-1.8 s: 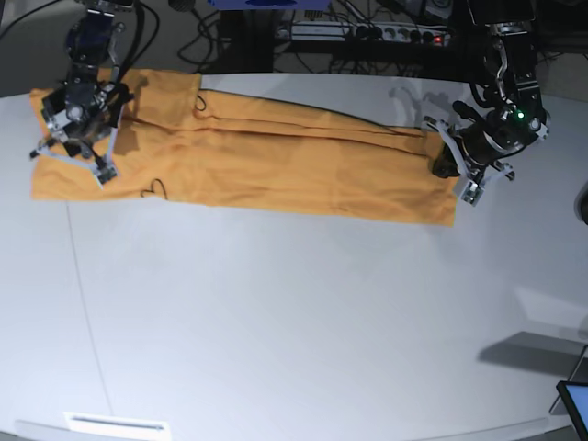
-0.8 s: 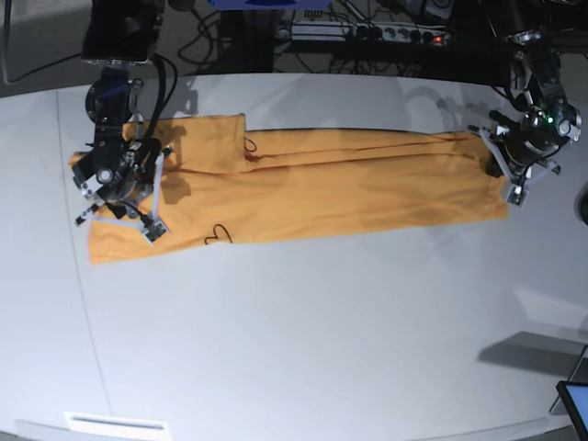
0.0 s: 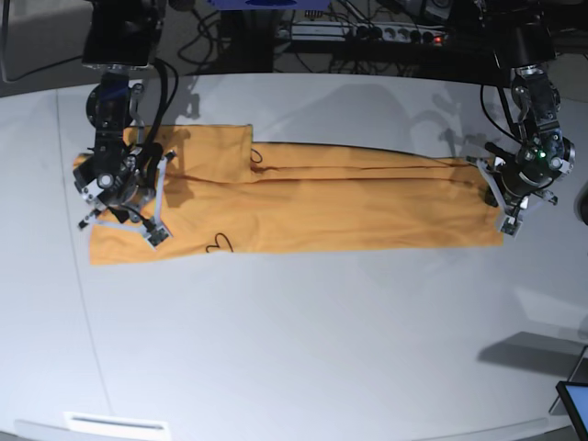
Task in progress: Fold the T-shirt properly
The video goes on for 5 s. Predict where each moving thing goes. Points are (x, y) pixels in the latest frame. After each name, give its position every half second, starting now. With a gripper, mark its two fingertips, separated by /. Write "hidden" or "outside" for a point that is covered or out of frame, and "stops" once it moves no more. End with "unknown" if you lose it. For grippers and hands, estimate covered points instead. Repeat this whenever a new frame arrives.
robot's left gripper: (481, 192)/(481, 191) (481, 192)/(481, 192) (481, 197)/(481, 197) (548, 199)/(542, 197) (572, 170)/(533, 170) (563, 164)/(526, 166) (551, 171)/(516, 176) (524, 195)/(487, 197) (514, 201)/(483, 207) (492, 208)/(460, 211) (482, 209)/(452, 213)
robot's right gripper: (137, 197)/(137, 197) (136, 198)/(136, 198) (126, 213)/(126, 213) (126, 214)/(125, 214) (116, 223)/(115, 223) (117, 211)/(117, 211) stops

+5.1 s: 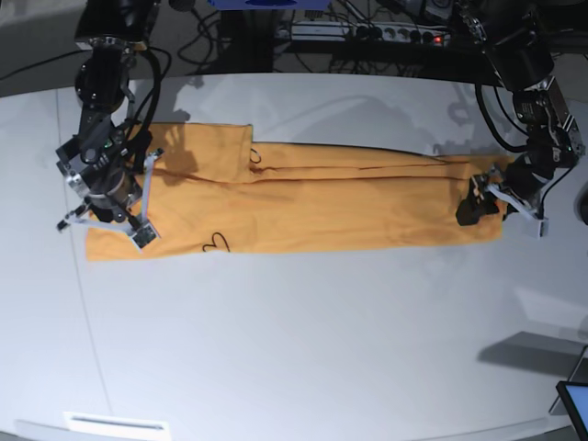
orange T-shirt: (279, 198) (276, 197) (274, 196) (274, 194) (275, 193) (274, 195) (255, 196) (234, 197) (227, 196) (222, 196) (219, 196)
robot's left gripper: (478, 208)/(455, 211) (467, 203)/(464, 203) (466, 202)/(464, 202) (468, 199)/(465, 199) (477, 204)/(474, 203) (474, 216)/(470, 215) (424, 223)/(421, 221) (357, 229)/(354, 227) (318, 208)/(315, 206) (290, 201)/(288, 199) (284, 205)/(282, 203)
robot's right gripper: (119, 210)/(118, 210) (134, 198)/(133, 199) (159, 199)/(158, 199) (169, 186)/(168, 186) stops

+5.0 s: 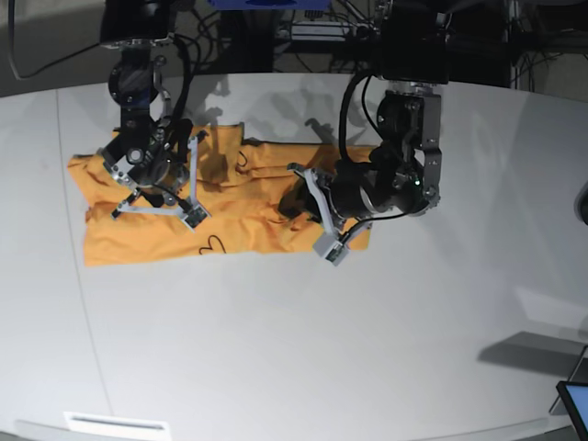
robot's left gripper: (284, 205)/(282, 203) (281, 210)/(278, 208) (282, 225)/(266, 214) (254, 217)/(235, 197) (250, 232)/(230, 210) (298, 221)/(279, 199) (296, 208)/(296, 208) (337, 213)/(337, 213) (415, 239)/(415, 239) (442, 220)/(442, 220) (444, 215)/(444, 215)
robot's right gripper: (172, 185)/(171, 186) (172, 186)/(172, 186) (171, 186)/(171, 186) (171, 186)/(171, 186) (172, 186)/(171, 186) (167, 186)/(167, 186) (160, 208)/(159, 209) (187, 223)/(187, 224) (288, 212)/(288, 213) (321, 195)/(321, 196) (276, 196)/(275, 196)

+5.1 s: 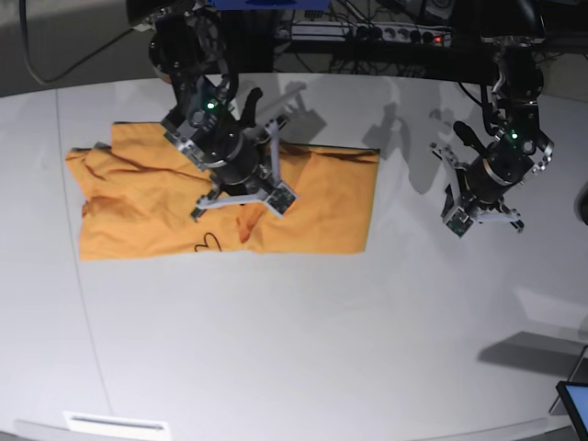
robot's right gripper: (263, 197)/(262, 197) (250, 179)/(250, 180) (267, 210)/(266, 211) (287, 223)/(283, 227) (262, 239)/(259, 243) (242, 226)/(239, 229) (230, 257)/(227, 260) (228, 206)/(224, 209) (279, 198)/(275, 202) (274, 172)/(271, 176) (261, 170)/(258, 173)

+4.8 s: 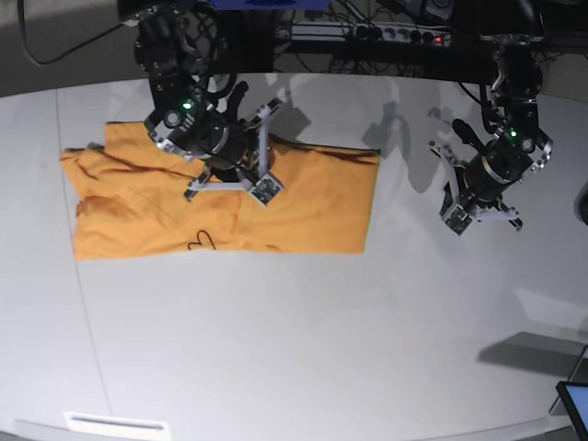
orange T-shirt: (217, 193) (218, 193) (218, 193) (218, 193) (218, 193) (218, 193) (218, 193) (218, 193) (218, 193) (220, 193) (254, 197)
robot's left gripper: (443, 209)/(443, 209) (443, 210)/(443, 210) (443, 210)/(443, 210) (418, 222)/(417, 221) (362, 224)/(352, 213) (380, 224)/(363, 205) (353, 231)/(351, 229) (348, 221)/(345, 218) (320, 224)/(317, 221) (326, 212)/(323, 209) (366, 215)/(363, 212)
robot's right gripper: (261, 170)/(258, 173) (266, 156)/(262, 159) (254, 169)/(250, 172) (212, 211)/(208, 214) (159, 223)/(155, 225) (163, 214)/(159, 217) (163, 215)/(159, 217) (163, 209)/(159, 211) (164, 209)/(159, 211) (163, 209)/(159, 211) (159, 211)/(148, 217)

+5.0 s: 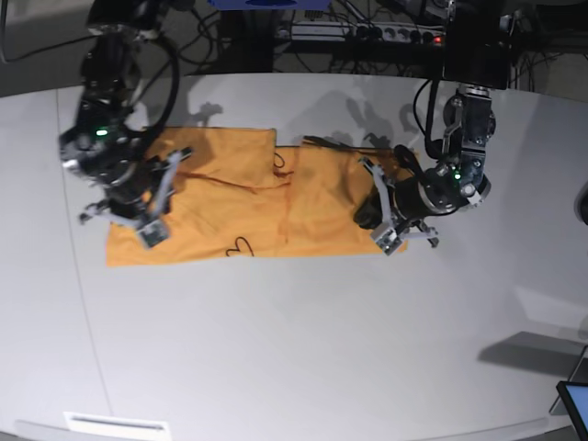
orange T-shirt: (254, 197) (278, 200) (284, 202) (286, 202) (286, 202) (290, 203) (293, 203) (294, 201) (294, 196) (294, 191) (303, 184)
robot's left gripper: (366, 215)/(363, 212) (389, 217)/(386, 214) (396, 218)/(393, 215) (396, 218)/(393, 214) (396, 218)/(394, 215) (397, 218)/(394, 215) (399, 219)/(396, 215) (399, 218)/(397, 215) (398, 218)/(395, 215) (390, 209)/(387, 206) (433, 198)/(431, 195)
robot's right gripper: (159, 211)/(148, 217) (103, 199)/(88, 202) (134, 191)/(124, 192) (143, 215)/(123, 207) (163, 209)/(146, 205) (183, 204)/(166, 201) (214, 206)/(200, 203) (212, 201)/(211, 201) (197, 195)/(196, 194) (191, 193)/(190, 191) (217, 197)/(215, 195)

